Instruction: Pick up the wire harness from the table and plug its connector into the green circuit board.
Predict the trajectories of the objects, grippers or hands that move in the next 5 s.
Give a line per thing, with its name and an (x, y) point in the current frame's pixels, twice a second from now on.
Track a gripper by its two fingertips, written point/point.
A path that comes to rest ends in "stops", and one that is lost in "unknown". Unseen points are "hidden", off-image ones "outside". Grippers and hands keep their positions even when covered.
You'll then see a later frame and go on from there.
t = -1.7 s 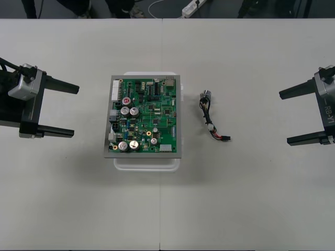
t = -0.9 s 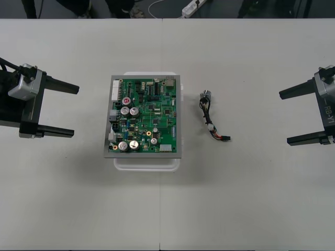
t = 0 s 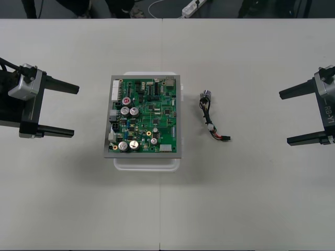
robot's left gripper: (70, 133)/(76, 96) (70, 133)/(76, 96) (72, 134)/(77, 96) (72, 134)/(77, 96) (73, 135)/(80, 97) (77, 129)/(84, 91) (83, 126)/(93, 87) (93, 130)/(105, 92) (106, 131)/(118, 93) (126, 110)/(132, 73) (132, 94)/(133, 59)
robot's right gripper: (287, 137)/(280, 96) (287, 137)/(280, 96) (287, 137)/(280, 97) (285, 135)/(278, 95) (274, 139)/(265, 100) (272, 143)/(262, 107) (268, 144)/(263, 108) (264, 141)/(258, 106) (260, 142)/(255, 108) (250, 143)/(248, 111) (243, 150)/(243, 118)

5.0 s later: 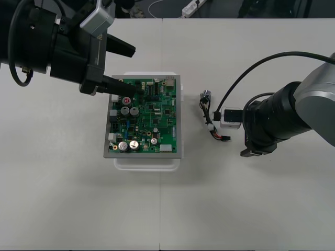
robot's left gripper: (132, 94)/(133, 59) (138, 96)/(140, 59) stops
robot's right gripper: (243, 150)/(243, 118) (237, 148)/(238, 117) (234, 150)/(236, 120) (232, 152)/(233, 122) (229, 154)/(230, 124) (230, 153)/(232, 123) (229, 152)/(230, 123) (227, 153)/(228, 124) (227, 149)/(228, 128) (227, 140)/(227, 137) (227, 140)/(227, 137)

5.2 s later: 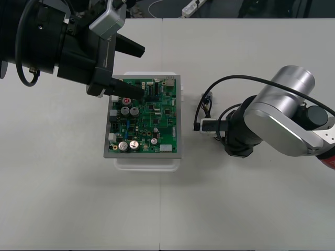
wire harness: (213, 117) (221, 116) (224, 116) (219, 113) (222, 110) (221, 111) (218, 113) (216, 113) (215, 108) (217, 106) (222, 106)
robot's left gripper: (140, 97)/(142, 60) (140, 97)/(142, 60) (140, 97)/(142, 60) (140, 99)/(142, 63) (142, 106)/(145, 71) (142, 106)/(146, 72) (126, 95)/(133, 61) (102, 92)/(117, 57) (91, 75)/(107, 39) (88, 78)/(108, 40) (82, 78)/(105, 38)
robot's right gripper: (229, 140)/(229, 137) (238, 142)/(238, 139) (240, 138)/(240, 135) (232, 132)/(232, 129) (240, 127)/(240, 124) (239, 127)/(239, 124) (241, 128)/(240, 125) (240, 129)/(239, 126) (240, 127)/(239, 124) (245, 123)/(243, 121) (249, 124)/(247, 123)

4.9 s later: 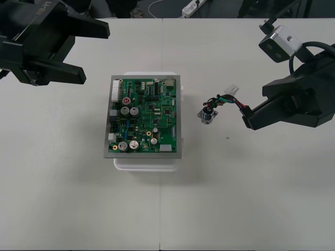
wire harness: (221, 106) (226, 108) (231, 112) (233, 117) (232, 125) (226, 131) (217, 133) (203, 132) (186, 137) (172, 141) (165, 142)
robot's left gripper: (83, 77)/(106, 37) (79, 85)/(102, 45) (72, 89)/(98, 49) (66, 98)/(93, 58) (66, 102)/(93, 62) (66, 105)/(93, 64) (66, 106)/(93, 64) stops
robot's right gripper: (248, 122)/(246, 121) (254, 123)/(252, 123) (259, 127)/(256, 127) (265, 136)/(261, 137) (270, 141)/(266, 142) (266, 153)/(261, 153) (254, 145)/(250, 146) (235, 147)/(232, 148) (215, 155)/(212, 155) (198, 160)/(196, 161) (187, 160)/(185, 161)

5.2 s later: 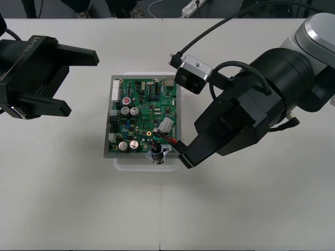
wire harness: (164, 142) (157, 144) (153, 146) (162, 162) (168, 170) (170, 169) (172, 168) (171, 159) (168, 159) stops
robot's left gripper: (66, 109)/(93, 64) (66, 109)/(93, 64) (66, 109)/(93, 65) (65, 110)/(93, 65) (65, 111)/(94, 65) (65, 115)/(95, 67) (66, 120)/(97, 70) (72, 147)/(109, 90) (85, 173)/(125, 116) (97, 184)/(136, 128) (108, 189)/(149, 132)
robot's right gripper: (187, 160)/(185, 161) (181, 165)/(179, 166) (174, 165)/(173, 165) (189, 185)/(187, 185) (203, 197)/(201, 197) (205, 190)/(203, 190) (205, 190)/(203, 190) (202, 179)/(200, 179) (198, 177)/(196, 177) stops

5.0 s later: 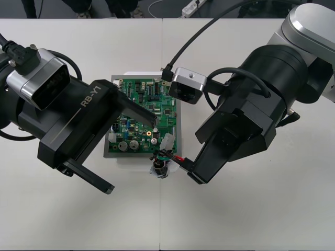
wire harness: (167, 159) (167, 159) (167, 159) (167, 159) (167, 159) (167, 159) (167, 159) (166, 160) (166, 161) (166, 161) (161, 162)
robot's left gripper: (108, 189)/(149, 132) (113, 200)/(157, 142) (125, 204)/(168, 148) (135, 202)/(177, 145) (149, 198)/(187, 141) (150, 197)/(188, 140) (154, 190)/(184, 145) (171, 164)/(172, 164) (171, 164)/(172, 164) (171, 164)/(172, 163) (168, 164)/(168, 163)
robot's right gripper: (198, 177)/(196, 178) (198, 177)/(196, 178) (198, 177)/(196, 178) (198, 177)/(196, 178) (198, 177)/(196, 178) (198, 177)/(196, 178) (198, 177)/(196, 178) (198, 178)/(196, 178) (198, 178)/(196, 178) (209, 176)/(189, 180) (210, 175)/(188, 180)

